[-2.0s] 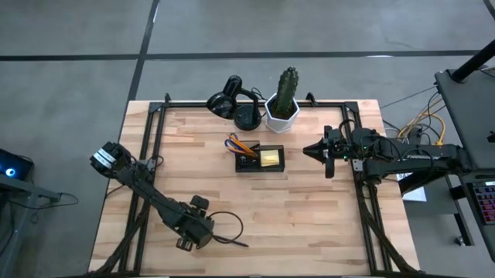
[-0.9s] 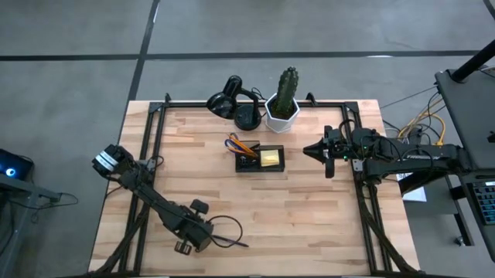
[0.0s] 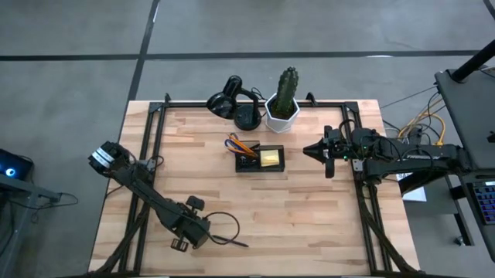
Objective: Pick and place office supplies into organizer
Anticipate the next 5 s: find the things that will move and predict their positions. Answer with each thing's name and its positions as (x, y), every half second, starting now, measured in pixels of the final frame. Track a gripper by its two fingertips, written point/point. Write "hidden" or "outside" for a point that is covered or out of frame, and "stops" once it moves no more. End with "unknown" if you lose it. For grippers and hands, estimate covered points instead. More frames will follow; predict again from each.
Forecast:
dark pen: hidden hidden hidden (231, 198) (244, 175) (256, 153) (260, 137) (257, 139) (255, 140) (255, 139) (253, 145)
robot's left gripper: (194, 228)/(194, 229) (200, 223)/(199, 224) (214, 213)/(214, 213) (234, 198)/(234, 198) (252, 171)/(253, 172) (261, 144)/(262, 145) (263, 133)/(263, 133) (262, 133)/(262, 134) (257, 133)/(257, 134) stops

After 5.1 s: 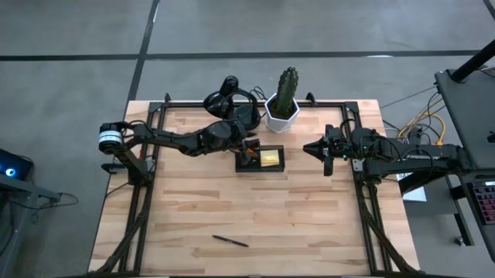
robot's left gripper: (256, 134)/(257, 138) (263, 140)/(265, 147) (269, 162)/(269, 172) (252, 198)/(249, 208) (237, 230)/(234, 240) (230, 239)/(228, 249) (229, 238)/(228, 248) (230, 236)/(229, 246) (229, 238)/(229, 240) stops

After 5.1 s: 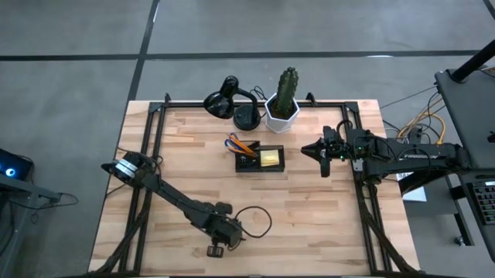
black pen: (227, 236) (237, 215) (255, 184) (265, 152) (266, 139) (261, 141) (260, 140) (256, 142) (250, 144) (244, 144) (244, 144)
robot's left gripper: (227, 237)/(227, 238) (233, 217)/(233, 217) (252, 185)/(252, 185) (264, 153)/(264, 154) (267, 137)/(267, 138) (262, 140)/(262, 140) (259, 139)/(259, 140) (256, 141)/(256, 141) (256, 139)/(257, 142) (259, 136)/(259, 140) (254, 137)/(254, 139)

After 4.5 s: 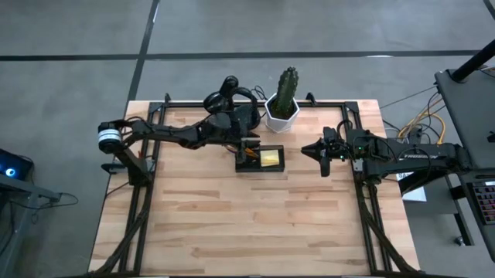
robot's left gripper: (258, 138)/(259, 141) (255, 136)/(255, 139) (224, 149)/(224, 149) (202, 152)/(202, 152) (196, 157)/(196, 157) (195, 157)/(195, 157) (195, 159)/(195, 159) (198, 163)/(198, 163) stops
robot's right gripper: (300, 151)/(301, 150) (300, 151)/(301, 150) (300, 151)/(301, 150) (300, 151)/(301, 150) (300, 151)/(301, 150) (307, 154)/(307, 154) (318, 160)/(318, 160) (314, 165)/(314, 165) stops

